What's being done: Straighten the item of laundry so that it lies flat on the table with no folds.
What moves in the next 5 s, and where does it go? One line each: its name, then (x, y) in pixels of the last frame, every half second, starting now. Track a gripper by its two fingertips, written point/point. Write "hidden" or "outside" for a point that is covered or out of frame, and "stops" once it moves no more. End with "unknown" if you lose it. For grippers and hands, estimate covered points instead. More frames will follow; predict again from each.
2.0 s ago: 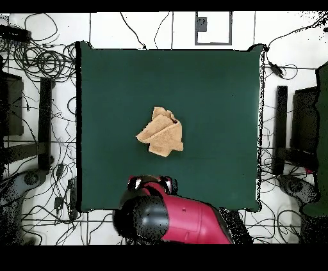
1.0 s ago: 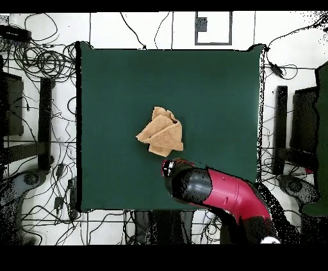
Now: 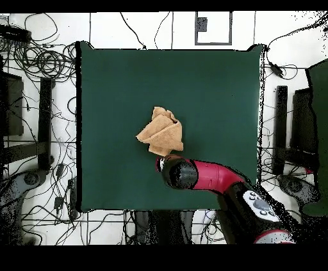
tan towel: (162, 132) (162, 131) (164, 126) (168, 124) (173, 122) (184, 124) stops
gripper: (163, 161)/(173, 161) (155, 155)/(164, 154) (152, 149)/(162, 147) (156, 143)/(166, 142) (163, 137)/(173, 137) (176, 136)/(187, 137) (178, 135)/(189, 136) (178, 133)/(189, 133) (177, 133)/(188, 133) (174, 132)/(185, 134) (174, 132)/(184, 133)

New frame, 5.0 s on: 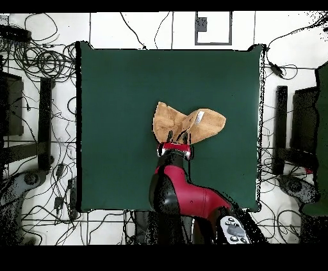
tan towel: (186, 126) (186, 126) (186, 126) (185, 126) (183, 129) (184, 143) (179, 151) (175, 154) (168, 158) (164, 161) (164, 161)
gripper: (174, 132)/(184, 133) (175, 132)/(184, 133) (183, 132)/(183, 132) (182, 134)/(182, 134) (176, 151)/(176, 151) (167, 171)/(167, 171) (169, 183)/(169, 183) (166, 187)/(166, 187) (157, 198)/(157, 198) (150, 200)/(152, 201) (144, 198)/(153, 203)

